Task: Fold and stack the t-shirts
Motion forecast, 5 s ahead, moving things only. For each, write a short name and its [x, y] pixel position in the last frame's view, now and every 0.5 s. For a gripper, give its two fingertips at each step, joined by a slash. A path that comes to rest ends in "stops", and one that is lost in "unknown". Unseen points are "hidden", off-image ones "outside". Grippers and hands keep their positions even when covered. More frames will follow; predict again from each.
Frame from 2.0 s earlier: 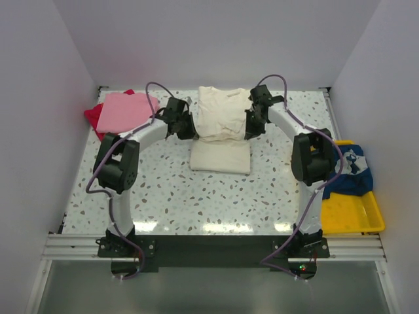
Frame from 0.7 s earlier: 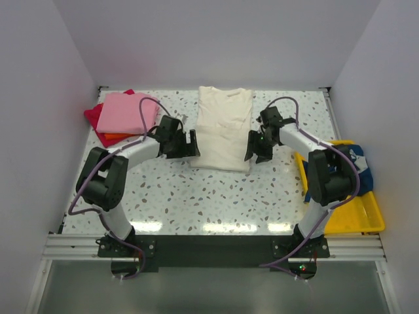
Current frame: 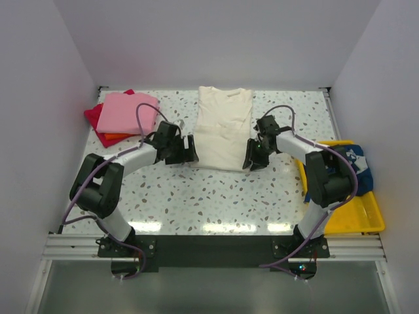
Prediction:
cream t-shirt: [223, 129] [223, 130] [223, 130] [223, 130] [223, 130] [224, 132] [224, 140] [226, 156] [227, 160] [228, 158] [230, 153]
robot's left gripper: [181, 162]/[198, 159] [182, 162]/[198, 159] [184, 166]/[196, 164] [187, 166]/[196, 165] [194, 166]/[195, 165] [196, 168]/[196, 168] [196, 174]/[196, 174] [195, 190]/[195, 190] [197, 184]/[197, 184] [199, 169]/[199, 169] [202, 152]/[202, 152]
robot's right gripper: [244, 168]/[250, 169] [245, 172]/[248, 173] [245, 172]/[246, 172] [245, 172]/[246, 172] [245, 172]/[246, 172] [249, 173]/[250, 173] [255, 177]/[256, 177] [261, 192]/[262, 192] [264, 185]/[264, 185] [261, 168]/[262, 168] [258, 144]/[258, 145]

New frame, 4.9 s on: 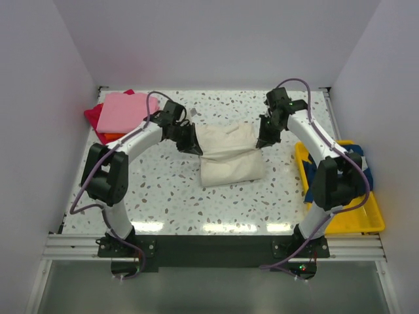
cream t-shirt: [230, 154] [231, 146] [230, 141] [229, 138] [227, 135] [227, 136] [227, 136] [227, 136] [228, 136] [228, 136] [202, 133]
robot's left gripper: [202, 153]/[202, 153] [202, 141]/[202, 141] [201, 129]/[201, 129] [200, 124]/[200, 124] [185, 115]/[198, 107] [188, 136]/[202, 129] [194, 140]/[207, 135] [196, 140]/[209, 134] [209, 140]/[220, 136] [213, 139]/[213, 138] [186, 130]/[187, 130]
robot's right gripper: [258, 147]/[259, 147] [255, 129]/[256, 129] [253, 118]/[253, 119] [250, 114]/[250, 114] [238, 103]/[250, 106] [229, 123]/[241, 125] [224, 136]/[235, 138] [224, 141]/[235, 143] [224, 141]/[235, 143] [224, 141]/[235, 143] [227, 142]/[239, 144]

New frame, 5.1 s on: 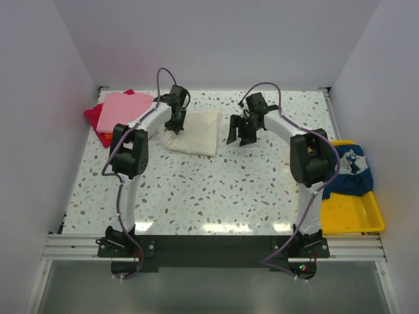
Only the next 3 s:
cream t-shirt: [192, 132] [180, 128] [166, 119] [151, 111] [142, 107] [136, 113] [134, 115]
robot's left gripper: [176, 132]/[177, 132] [161, 120]/[162, 120] [153, 100]/[153, 100] [141, 93]/[141, 93] [128, 90]/[129, 90] [92, 87]/[115, 92] [96, 102]/[120, 100]
robot's right gripper: [228, 143]/[240, 145] [229, 148]/[241, 150] [230, 151]/[242, 152] [230, 155]/[242, 156] [231, 156]/[243, 157] [231, 155]/[243, 157] [234, 149]/[246, 150]

